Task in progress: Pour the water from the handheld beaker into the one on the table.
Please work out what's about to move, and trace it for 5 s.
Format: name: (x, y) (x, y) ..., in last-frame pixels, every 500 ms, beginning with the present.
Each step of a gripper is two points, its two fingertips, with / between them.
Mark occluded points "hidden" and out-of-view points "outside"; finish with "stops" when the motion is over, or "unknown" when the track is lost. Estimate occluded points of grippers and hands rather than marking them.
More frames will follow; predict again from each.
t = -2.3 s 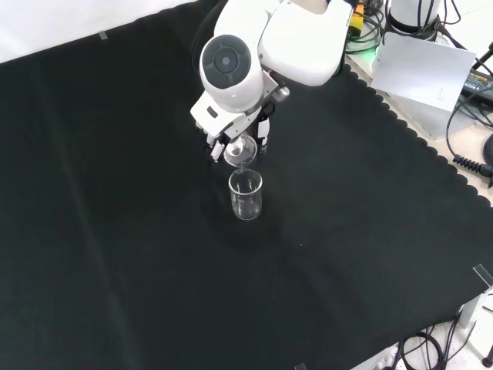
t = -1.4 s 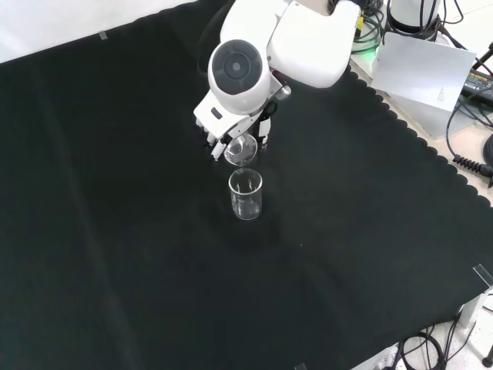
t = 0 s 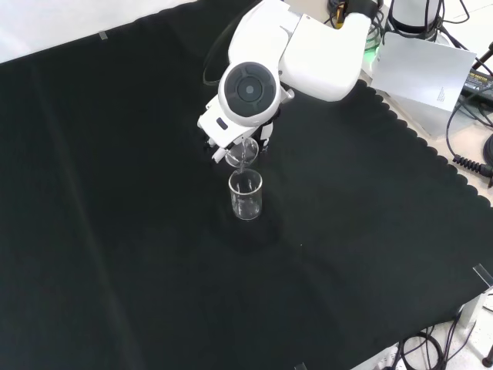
robot gripper: (213, 158)/(263, 149) (214, 157)/(264, 148) (214, 157)/(264, 148) (215, 157)/(265, 148) (216, 157)/(267, 148) (215, 153)/(265, 145) (213, 148)/(263, 140) (214, 147)/(263, 139) (215, 147)/(264, 138) (217, 149)/(266, 141) (218, 150)/(267, 142)

